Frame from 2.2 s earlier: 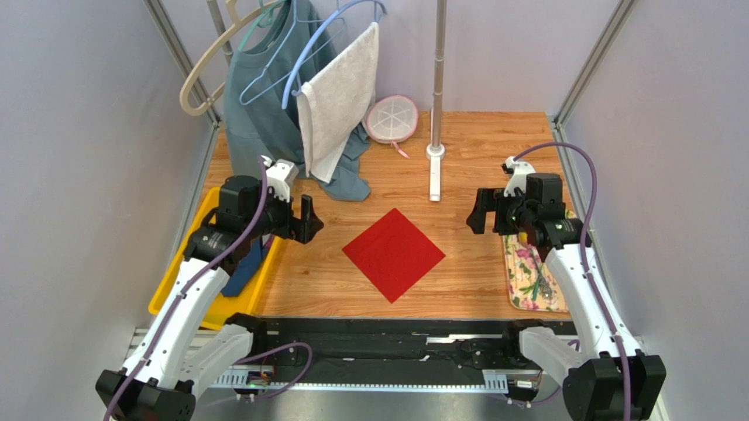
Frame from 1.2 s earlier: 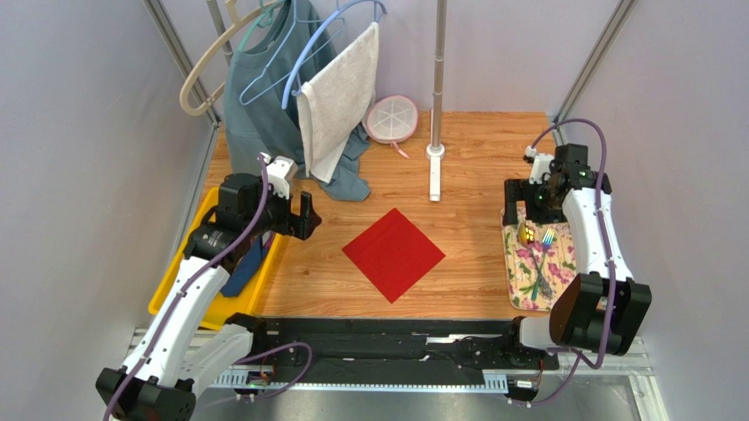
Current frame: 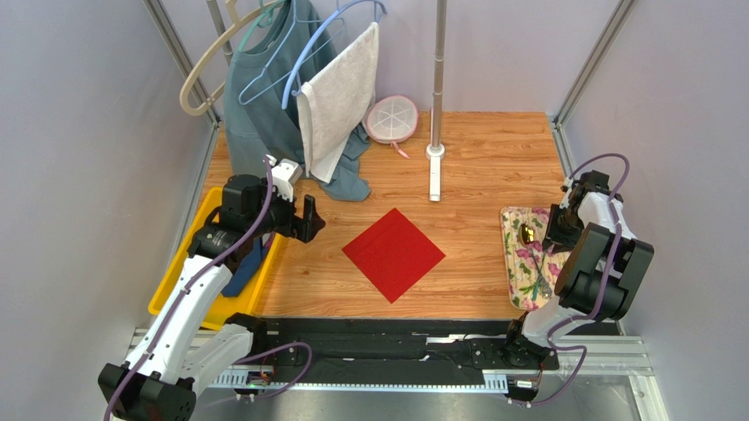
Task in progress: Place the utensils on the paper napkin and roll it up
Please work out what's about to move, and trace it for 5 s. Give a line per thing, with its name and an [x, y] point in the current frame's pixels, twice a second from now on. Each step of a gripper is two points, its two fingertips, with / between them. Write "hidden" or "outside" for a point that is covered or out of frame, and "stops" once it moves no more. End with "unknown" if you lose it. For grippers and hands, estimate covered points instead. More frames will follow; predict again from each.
iridescent fork: [542, 264] [543, 263] [545, 249] [518, 225] [418, 240] [397, 242] [394, 240] stops
robot's right gripper: [545, 249]/[552, 251] [540, 256]/[543, 257] [556, 237]/[556, 237] [521, 204]/[521, 204] [413, 225]/[413, 225] [394, 230]/[394, 230] [394, 229]/[394, 229] [396, 227]/[396, 227] [393, 229]/[393, 229] stops

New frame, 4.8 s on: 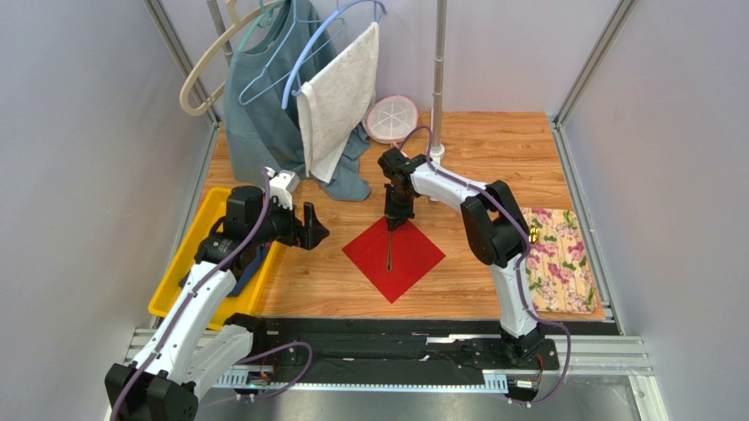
gold spoon: [527, 260] [527, 260] [527, 260] [527, 260] [527, 260] [526, 259] [523, 247] [496, 224] [432, 224] [409, 233] [402, 235]
robot's right gripper: [390, 228]/[392, 229] [385, 227]/[396, 228] [411, 192]/[426, 191] [513, 218]/[542, 223] [519, 239]/[538, 243] [519, 252]/[531, 255] [527, 253]/[527, 253] [496, 212]/[496, 212] [428, 220]/[428, 220] [408, 229]/[408, 229] [401, 230]/[401, 230]

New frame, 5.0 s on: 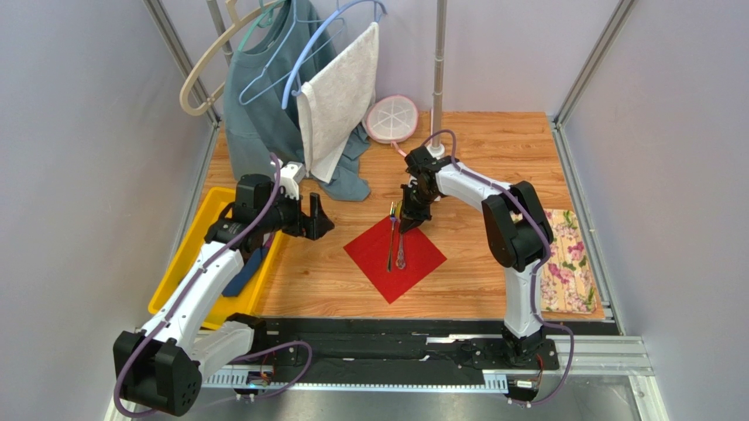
robot's left gripper: [307, 218]/[333, 225] [308, 219]/[333, 226] [316, 220]/[337, 235] [371, 263]/[368, 286] [388, 295]/[384, 303] [394, 297]/[389, 306] [394, 302]/[394, 302] [394, 293]/[394, 293] [399, 267]/[399, 267] [400, 258]/[400, 258] [397, 256]/[397, 256]
robot's right gripper: [401, 231]/[401, 231] [397, 231]/[401, 233] [392, 225]/[403, 227] [411, 242]/[433, 247] [411, 241]/[428, 250] [410, 240]/[426, 249] [411, 239]/[426, 249] [414, 239]/[425, 247] [418, 250]/[418, 250] [414, 254]/[414, 254] [408, 264]/[408, 264]

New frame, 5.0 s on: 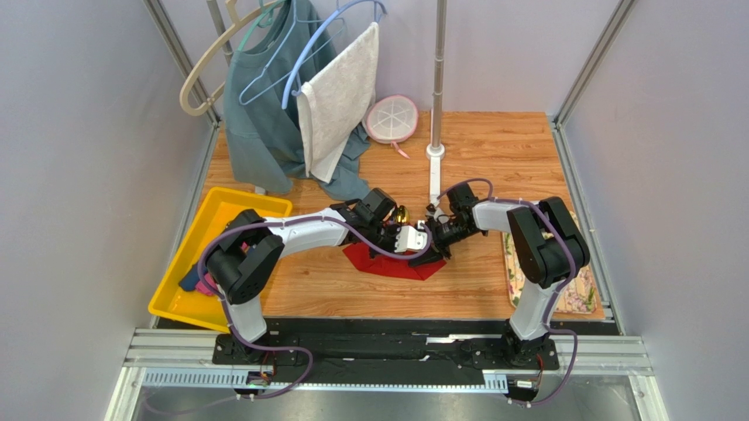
robot's left gripper: [397, 256]/[397, 256] [396, 256]/[396, 256] [388, 245]/[389, 252] [383, 258]/[386, 261] [390, 267]/[391, 267] stops
robot's right gripper: [408, 264]/[408, 264] [404, 268]/[404, 268] [406, 271]/[406, 271] [409, 270]/[409, 270] [410, 270]/[410, 270] [411, 268]/[411, 268] [403, 268]/[403, 268] [406, 272]/[406, 272] [411, 273]/[411, 273] [422, 271]/[422, 271] [429, 270]/[429, 270]

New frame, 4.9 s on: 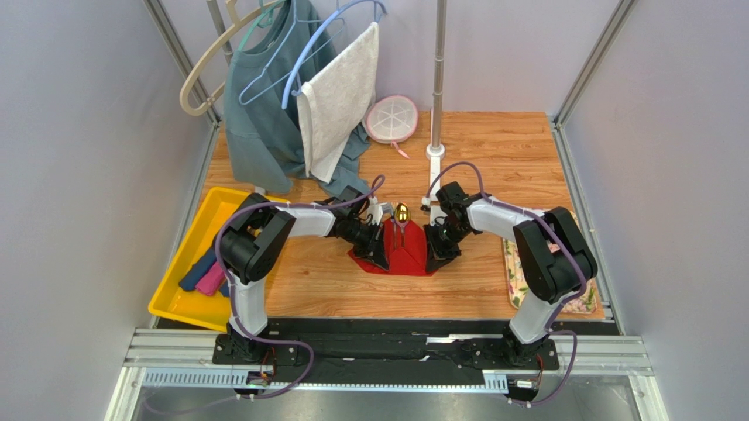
robot's left gripper: [388, 268]/[388, 268] [388, 268]/[388, 268] [387, 268]/[387, 268] [389, 268]/[390, 268] [383, 270]/[384, 270] [375, 269]/[375, 269] [394, 256]/[395, 256] [405, 252]/[405, 251] stops
robot's right gripper: [428, 271]/[428, 271] [415, 262]/[415, 262] [412, 273]/[412, 273] [412, 274]/[412, 274] [413, 274]/[413, 274] [413, 273]/[413, 273] [413, 273]/[413, 273] [413, 271]/[413, 271] [413, 270]/[413, 270] [408, 258]/[408, 258] [409, 262]/[409, 262]

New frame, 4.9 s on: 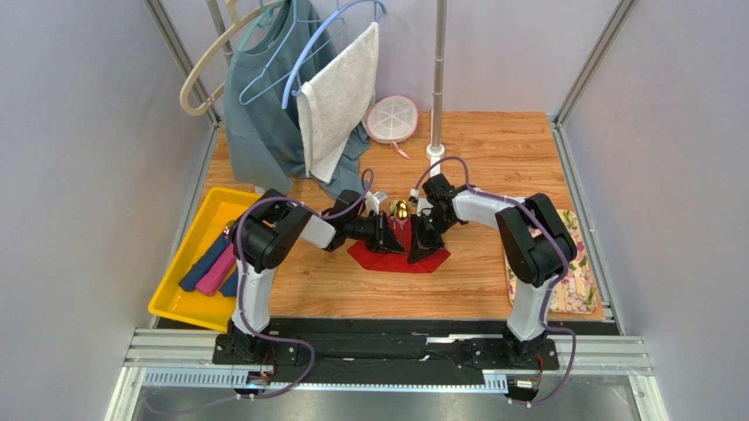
robot's left gripper: [406, 251]/[406, 251] [405, 251]/[405, 251] [405, 251]/[405, 251] [406, 251]/[406, 251] [406, 250]/[406, 250] [405, 250]/[405, 250] [405, 250]/[405, 250] [406, 247]/[406, 247] [398, 247]/[398, 247] [389, 259]/[389, 259] [388, 259]/[388, 259]
robot's right gripper: [409, 262]/[409, 262] [421, 252]/[431, 253] [425, 254]/[454, 257] [407, 246]/[431, 255] [403, 244]/[422, 256] [421, 251]/[427, 254] [409, 251]/[409, 251] [408, 257]/[408, 257] [409, 257]/[409, 257] [407, 256]/[407, 256] [401, 254]/[401, 254]

